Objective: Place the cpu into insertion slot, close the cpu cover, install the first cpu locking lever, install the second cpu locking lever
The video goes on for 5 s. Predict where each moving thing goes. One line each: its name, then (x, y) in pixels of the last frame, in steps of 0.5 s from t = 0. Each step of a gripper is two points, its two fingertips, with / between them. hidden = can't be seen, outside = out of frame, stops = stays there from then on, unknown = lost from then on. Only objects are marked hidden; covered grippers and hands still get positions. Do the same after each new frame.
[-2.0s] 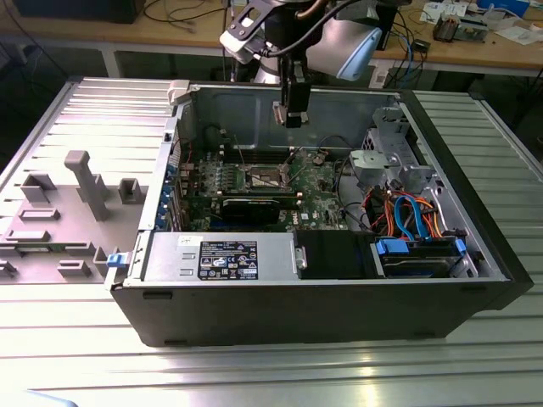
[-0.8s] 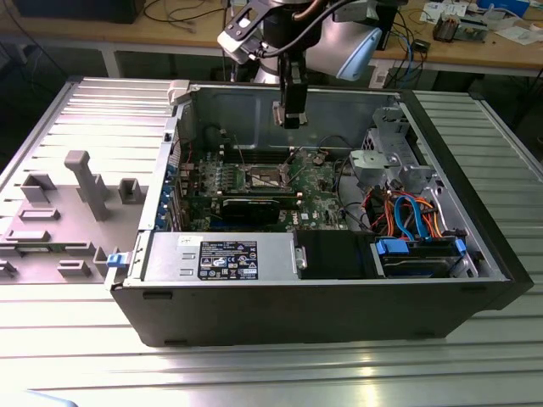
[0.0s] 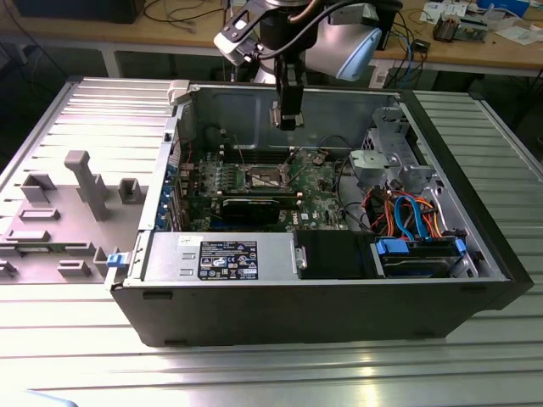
silver CPU chip: (287, 116) (285, 117) (284, 117) (284, 117) (284, 117) (283, 120) (281, 124) (278, 128) (277, 132) (275, 135) (275, 138)
gripper: (287, 127)/(285, 111) (285, 128)/(283, 111) (284, 128)/(282, 111) (284, 128)/(282, 111) (284, 128)/(282, 111) (283, 130)/(281, 113) (281, 134)/(279, 117) (279, 137)/(277, 120) (277, 141)/(275, 124) (276, 145)/(274, 128) (275, 148)/(274, 131)

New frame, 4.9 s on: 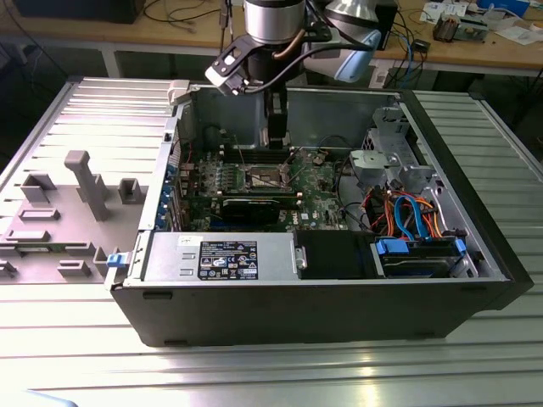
silver CPU chip: (275, 137) (274, 140) (274, 142) (273, 145) (273, 145) (273, 146) (273, 146) (273, 147) (273, 147) (273, 149) (272, 151)
gripper: (275, 147)/(274, 130) (275, 147)/(273, 130) (274, 152)/(272, 135) (274, 154)/(272, 137) (274, 155)/(272, 137) (273, 155)/(272, 138) stops

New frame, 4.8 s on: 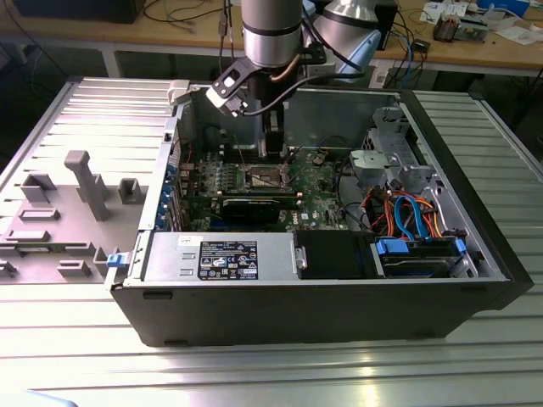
silver CPU chip: (272, 150) (272, 153) (271, 155) (271, 155) (271, 156) (271, 156) (271, 156) (270, 157) (269, 160) (268, 163) (267, 165)
gripper: (273, 158)/(271, 141) (272, 161)/(271, 144) (272, 163)/(271, 146) (272, 163)/(271, 146) (272, 164)/(270, 147) (271, 165)/(270, 147) (271, 165)/(270, 148) (271, 165)/(270, 148) (271, 168)/(269, 150) (268, 172)/(266, 154) (267, 173)/(266, 156)

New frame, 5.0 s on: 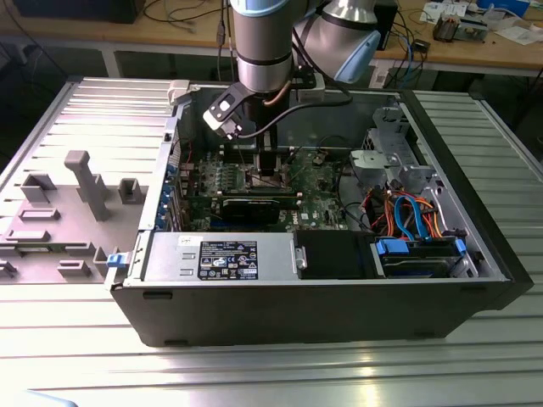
silver CPU chip: (267, 165) (267, 165) (267, 165) (267, 167) (266, 170) (266, 172) stops
gripper: (267, 173)/(266, 156) (268, 173)/(266, 156) (268, 173)/(266, 156) (267, 175)/(266, 158) (267, 177)/(266, 160) (266, 180)/(265, 163) (265, 184)/(264, 167) stops

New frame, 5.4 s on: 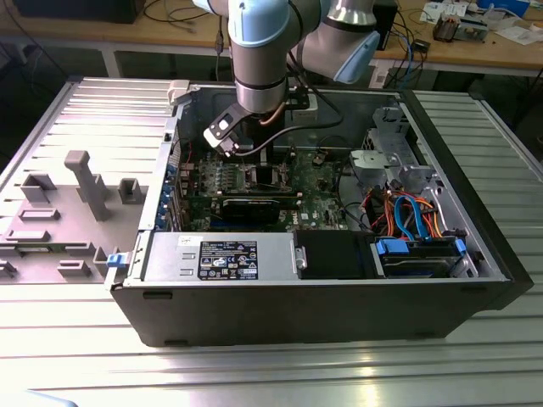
gripper: (265, 187)/(264, 167) (265, 187)/(264, 167) (265, 186)/(264, 167) (265, 182)/(264, 163) (265, 180)/(265, 161) (265, 176)/(265, 166) (265, 173)/(265, 170) stops

